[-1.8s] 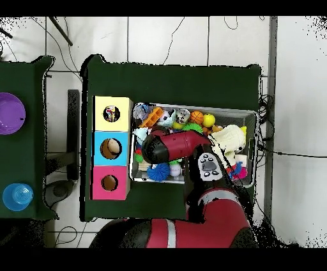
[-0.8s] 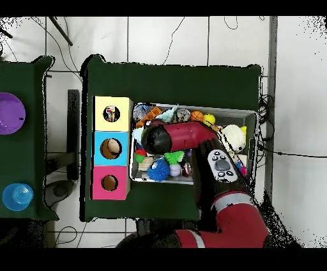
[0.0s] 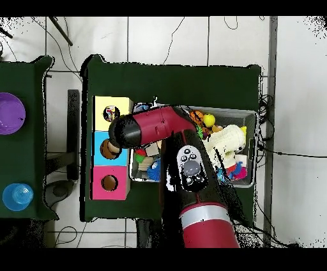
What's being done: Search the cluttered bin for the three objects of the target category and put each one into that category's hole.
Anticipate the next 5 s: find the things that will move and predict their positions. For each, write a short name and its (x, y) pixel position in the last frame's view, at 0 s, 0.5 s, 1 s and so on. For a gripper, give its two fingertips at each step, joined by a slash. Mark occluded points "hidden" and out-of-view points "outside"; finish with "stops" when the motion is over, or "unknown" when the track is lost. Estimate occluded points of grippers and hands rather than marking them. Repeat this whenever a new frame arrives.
light blue knitted hat: (142, 123) (141, 122) (144, 121) (145, 119) (148, 120) (161, 122) (177, 124) (181, 124) (180, 123) (176, 124) (169, 129)
gripper: (145, 122)/(146, 122) (150, 121)/(151, 121) (158, 116)/(159, 116) (161, 114)/(162, 114) (164, 116)/(165, 116) (176, 120)/(177, 120) (188, 125)/(189, 125) (189, 126)/(190, 126) (189, 124)/(190, 124) (180, 122)/(181, 122) (175, 131)/(176, 131)

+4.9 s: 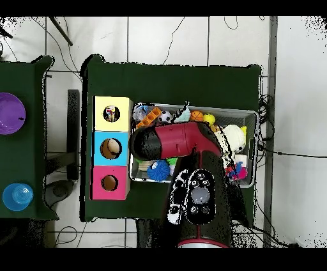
light blue knitted hat: (170, 127) (168, 137) (167, 142) (167, 144) (168, 144) (168, 144) (168, 144) hidden (168, 144) hidden hidden
gripper: (175, 129)/(176, 129) (173, 139)/(174, 139) (171, 151)/(174, 151) (169, 154)/(178, 156) (169, 150)/(179, 152) (170, 142)/(180, 144) (174, 125)/(185, 127) (180, 107)/(192, 110) (169, 88)/(181, 92) (186, 94)/(196, 99) (198, 103)/(207, 108)

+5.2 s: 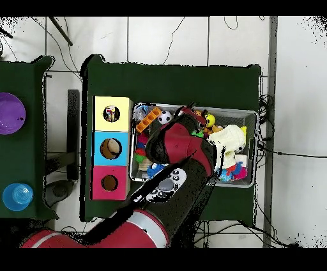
gripper: (198, 103)/(208, 109) (204, 104)/(213, 109) (209, 104)/(218, 110) (212, 104)/(221, 109) (216, 102)/(225, 108) (223, 112)/(231, 118) (229, 121)/(236, 128) (230, 133)/(237, 139) (235, 143)/(242, 149) (236, 145)/(243, 151) (229, 142)/(236, 147)

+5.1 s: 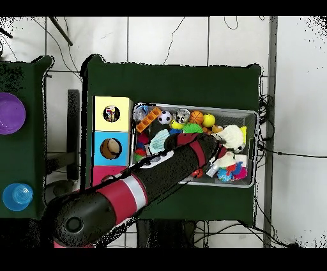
cream knitted hat: (226, 146) (225, 146) (225, 146) (225, 146) (221, 143) (212, 131) (213, 131) (213, 135) (213, 134) (215, 133) (216, 134)
gripper: (227, 142)/(234, 147) (224, 143)/(231, 148) (226, 144)/(229, 147) (226, 143)/(226, 143) (221, 137)/(221, 137) (221, 122)/(221, 122) (227, 122)/(227, 122) (227, 127)/(227, 127) (225, 128)/(225, 128) (227, 128)/(227, 128) (228, 129)/(228, 129)

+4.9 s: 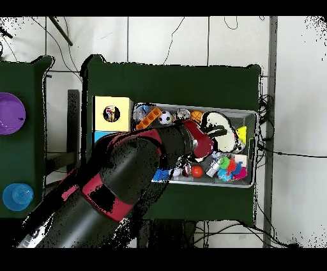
cream knitted hat: (216, 134) (216, 134) (216, 133) (216, 133) (216, 133) (219, 142) (217, 151) (211, 155) (208, 158) (209, 155) (210, 151)
gripper: (228, 129)/(228, 129) (228, 129)/(228, 129) (228, 129)/(228, 129) (228, 129)/(228, 129) (228, 129)/(228, 129) (233, 142)/(233, 142) (228, 148)/(228, 148) (222, 155)/(222, 155) (219, 158)/(219, 158) (217, 148)/(223, 155) (215, 145)/(223, 153)

